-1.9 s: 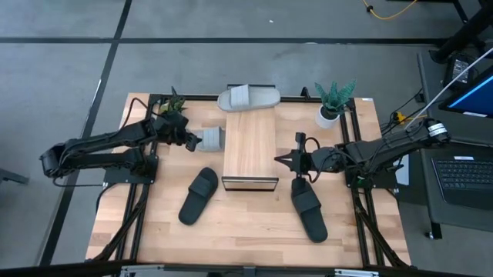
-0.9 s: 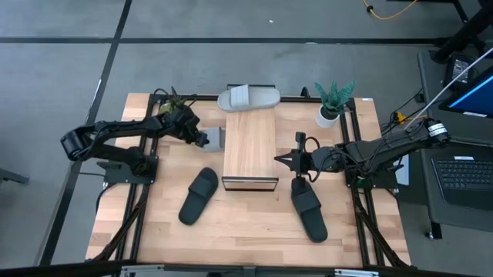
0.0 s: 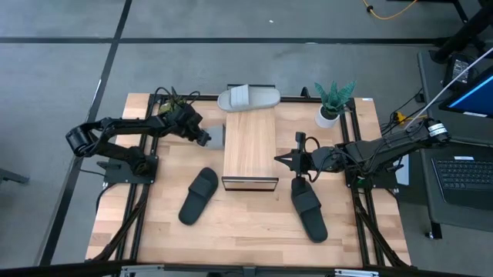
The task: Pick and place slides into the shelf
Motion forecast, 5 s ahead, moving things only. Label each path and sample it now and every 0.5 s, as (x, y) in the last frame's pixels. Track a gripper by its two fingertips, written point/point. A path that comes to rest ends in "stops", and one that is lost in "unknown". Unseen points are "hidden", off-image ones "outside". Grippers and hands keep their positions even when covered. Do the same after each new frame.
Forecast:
light gray slide sandal: (221, 138) (223, 137) (210, 130) (196, 120) (185, 113) (191, 114) (211, 120) (226, 124) (240, 128) (245, 123) (251, 120)
robot's left gripper: (209, 137)/(211, 138) (212, 138)/(212, 138) (201, 131)/(201, 131) (186, 126)/(186, 126) (173, 120)/(173, 120) (175, 121)/(175, 121) (194, 125)/(194, 125) (212, 129)/(212, 129) (227, 133)/(227, 133) (232, 127)/(232, 127) (237, 123)/(237, 123)

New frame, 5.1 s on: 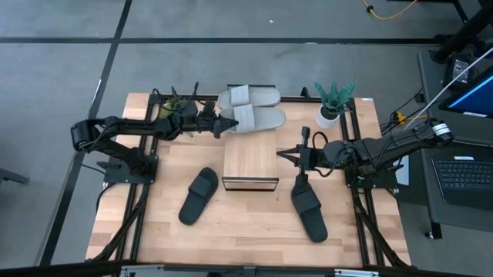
robot's left gripper: (239, 122)/(239, 122) (239, 119)/(240, 120) (238, 118)/(240, 120) (238, 119)/(239, 120) (238, 120)/(239, 122) (237, 114)/(239, 115) (235, 105)/(239, 107) (229, 103)/(233, 105) (219, 101)/(224, 105) (226, 123)/(229, 130) (226, 123)/(228, 129)

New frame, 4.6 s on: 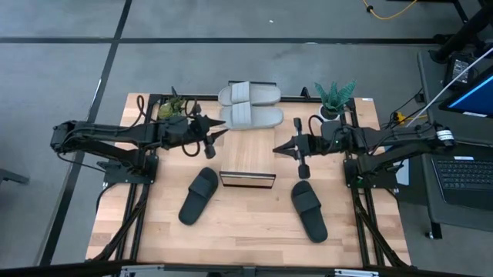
robot's left gripper: (226, 122)/(228, 129) (225, 122)/(228, 128) (233, 126)/(234, 130) (239, 130)/(239, 130) (246, 133)/(246, 133) (246, 125)/(246, 125) (246, 125)/(246, 125) (250, 130)/(250, 130) (241, 143)/(241, 143) (227, 164)/(227, 164) (223, 184)/(223, 184)
robot's right gripper: (274, 152)/(274, 152) (276, 160)/(276, 160) (277, 168)/(277, 168) (276, 168)/(276, 168) (276, 168)/(276, 168) (276, 168)/(276, 168) (276, 168)/(276, 168) (275, 167)/(275, 166) (277, 166)/(277, 166) (280, 170)/(280, 170) (288, 183)/(288, 182)

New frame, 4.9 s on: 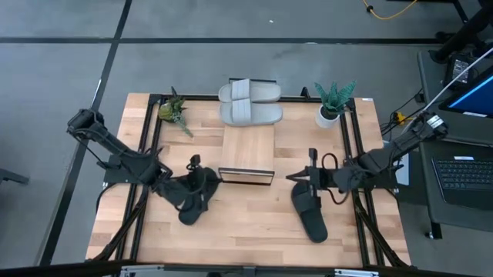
robot's left gripper: (223, 181)/(223, 181) (220, 193)/(220, 193) (219, 198)/(219, 198) (215, 200)/(215, 200) (211, 200)/(211, 200) (212, 197)/(212, 197) (214, 191)/(214, 191) stops
robot's right gripper: (287, 178)/(287, 178) (295, 194)/(295, 193) (297, 199)/(297, 199) (298, 199)/(298, 199) (297, 198)/(297, 198) (302, 183)/(302, 183) (308, 183)/(308, 183) (304, 187)/(304, 185) (303, 194)/(303, 188) (305, 201)/(305, 196) (307, 204)/(307, 201)

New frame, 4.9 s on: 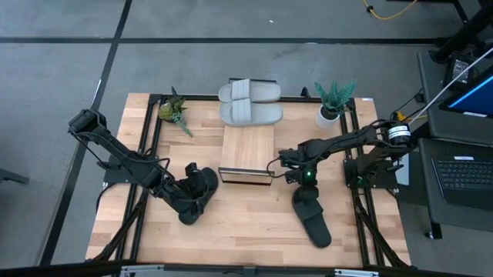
black slide sandal: (311, 216) (312, 218) (313, 220) (305, 208) (301, 192) (290, 177) (279, 162) (266, 151) (253, 140) (246, 133) (247, 134)
robot's left gripper: (215, 189)/(215, 189) (215, 189)/(215, 189) (215, 189)/(215, 189) (215, 189)/(215, 189) (215, 188)/(215, 188) (216, 187)/(216, 187) (216, 186)/(216, 186) (216, 190)/(216, 190) (214, 179)/(214, 179) (217, 163)/(217, 163) (218, 155)/(218, 155)
robot's right gripper: (307, 204)/(307, 201) (309, 206)/(309, 205) (309, 207)/(309, 207) (306, 196)/(306, 195) (307, 188)/(307, 188) (307, 175)/(307, 175) (296, 158)/(296, 158) (272, 148)/(272, 148) (258, 139)/(259, 139) (259, 134)/(259, 134) (260, 132)/(260, 132)

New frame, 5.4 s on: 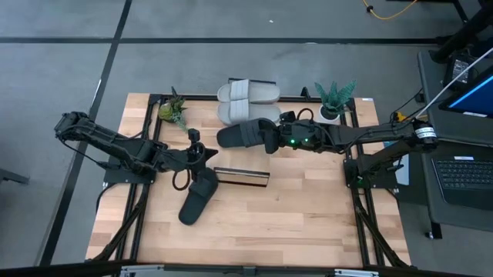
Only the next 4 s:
robot's left gripper: (218, 151)/(218, 151) (219, 151)/(219, 151) (219, 152)/(219, 152) (219, 152)/(219, 152) (220, 155)/(220, 155) (220, 151)/(220, 151) (219, 146)/(219, 146) (221, 150)/(221, 150) (210, 159)/(210, 159)
robot's right gripper: (259, 133)/(259, 133) (258, 141)/(258, 141) (257, 139)/(261, 136) (263, 132)/(266, 128) (264, 146)/(264, 145) (262, 154)/(262, 154) (261, 147)/(261, 146) (260, 148)/(260, 148) (272, 145)/(272, 145)

